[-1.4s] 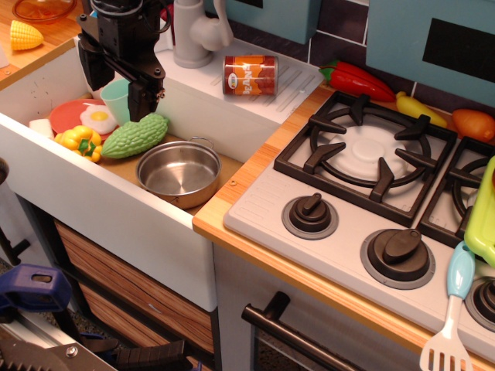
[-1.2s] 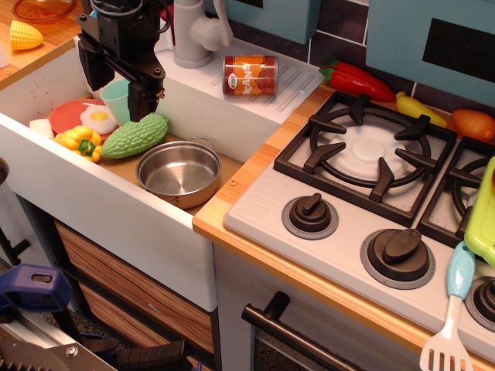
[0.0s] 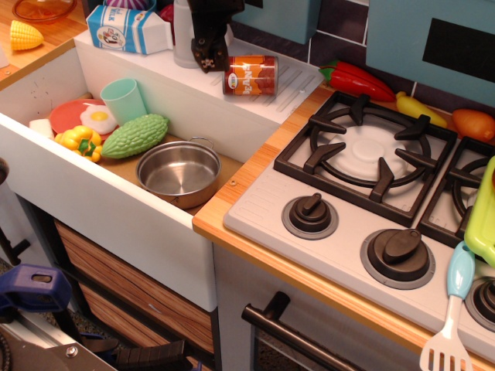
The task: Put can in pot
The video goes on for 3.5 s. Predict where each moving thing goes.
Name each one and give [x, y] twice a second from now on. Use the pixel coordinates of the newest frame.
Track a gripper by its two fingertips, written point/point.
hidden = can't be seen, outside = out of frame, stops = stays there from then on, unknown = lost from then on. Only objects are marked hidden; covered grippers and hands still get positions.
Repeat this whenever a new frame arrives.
orange beans can: [251, 76] [251, 76] [251, 76] [253, 76] [256, 76] [219, 100] [176, 126] [174, 161]
black robot gripper: [211, 71]/[219, 43] [221, 77]/[229, 48] [231, 83]/[239, 54] [238, 92]/[246, 61] [243, 104]/[251, 71] [211, 131]/[218, 98] [171, 156]/[176, 124] [173, 163]/[178, 130]

